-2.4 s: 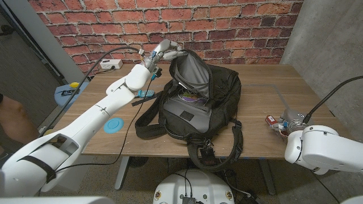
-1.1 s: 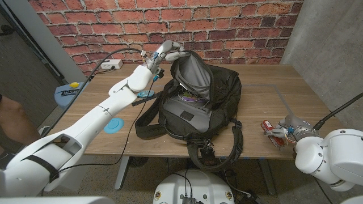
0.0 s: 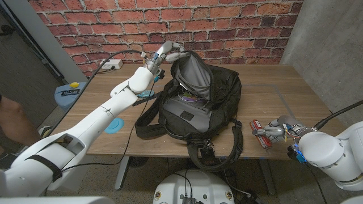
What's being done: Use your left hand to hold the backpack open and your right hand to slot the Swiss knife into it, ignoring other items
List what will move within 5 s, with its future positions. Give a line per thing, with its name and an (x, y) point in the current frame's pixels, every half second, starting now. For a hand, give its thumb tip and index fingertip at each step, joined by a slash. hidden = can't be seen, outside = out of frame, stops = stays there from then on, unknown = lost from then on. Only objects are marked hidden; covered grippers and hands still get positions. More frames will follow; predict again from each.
red Swiss knife: (261, 135) (250, 133) (241, 131) (231, 129) (220, 126) (211, 123) (206, 121) (202, 119) (197, 116) (193, 112) (190, 108)
left robot hand: (190, 54)/(184, 49) (190, 54)/(184, 49) (190, 54)/(184, 49) (189, 54)/(183, 50) (188, 55)/(182, 50) (186, 55)/(180, 51) (183, 55)/(177, 51) (180, 55)/(174, 51) (177, 55)/(172, 52) (175, 56)/(171, 53) (174, 56)/(170, 53)
right robot hand: (252, 133)/(264, 129) (242, 132)/(254, 127) (234, 129)/(244, 125) (223, 127)/(234, 123) (214, 124)/(224, 120) (206, 121)/(215, 118) (200, 119)/(210, 116) (196, 117)/(205, 113) (191, 115)/(201, 111) (187, 111)/(197, 107) (184, 108)/(194, 103)

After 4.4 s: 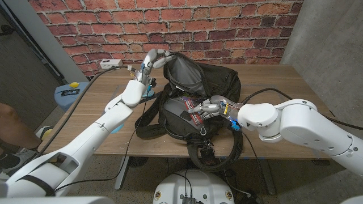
right robot hand: (188, 111)/(197, 107) (185, 108)/(194, 104) (185, 107)/(194, 103) (186, 107)/(195, 103) (189, 107)/(196, 103) (189, 108)/(196, 103) (189, 108)/(195, 105) (189, 108)/(193, 106) (190, 107)/(193, 106) (193, 108)/(195, 107) (199, 110)/(203, 108)

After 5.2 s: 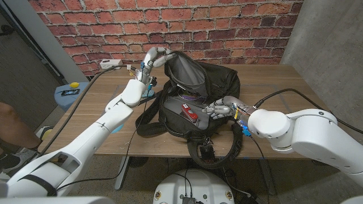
left robot hand: (175, 54)/(171, 51) (175, 54)/(171, 50) (175, 55)/(171, 51) (174, 57)/(171, 52) (174, 59)/(172, 54) (174, 61)/(172, 55) (175, 64)/(174, 57) (175, 67)/(176, 60) (177, 71)/(179, 65) (177, 77)/(180, 71) (174, 80)/(177, 76)
right robot hand: (202, 111)/(206, 108) (212, 109)/(216, 107) (220, 105)/(225, 104) (227, 101)/(233, 99) (233, 97)/(238, 95) (237, 93)/(243, 92) (240, 90)/(245, 89) (241, 88)/(247, 87) (242, 87)/(248, 86) stops

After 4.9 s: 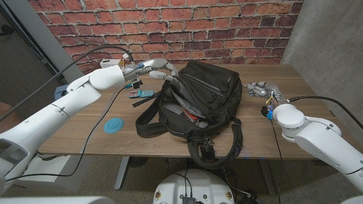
left robot hand: (175, 79)/(178, 75) (173, 81)/(175, 77) (173, 84)/(174, 80) (173, 88)/(174, 83) (174, 90)/(175, 85) (174, 91)/(175, 86) (172, 92)/(176, 88) (172, 93)/(175, 89) (171, 92)/(176, 88) (172, 89)/(176, 84) (172, 84)/(176, 79)
right robot hand: (243, 86)/(248, 85) (243, 83)/(248, 82) (246, 81)/(249, 79) (251, 79)/(252, 76) (255, 78)/(256, 74) (255, 78)/(256, 74) (254, 79)/(256, 76) (253, 80)/(255, 77) stops

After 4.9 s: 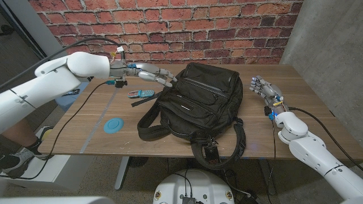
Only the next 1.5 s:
left robot hand: (172, 86)/(176, 80) (172, 79)/(175, 74) (171, 74)/(173, 68) (170, 71)/(172, 65)

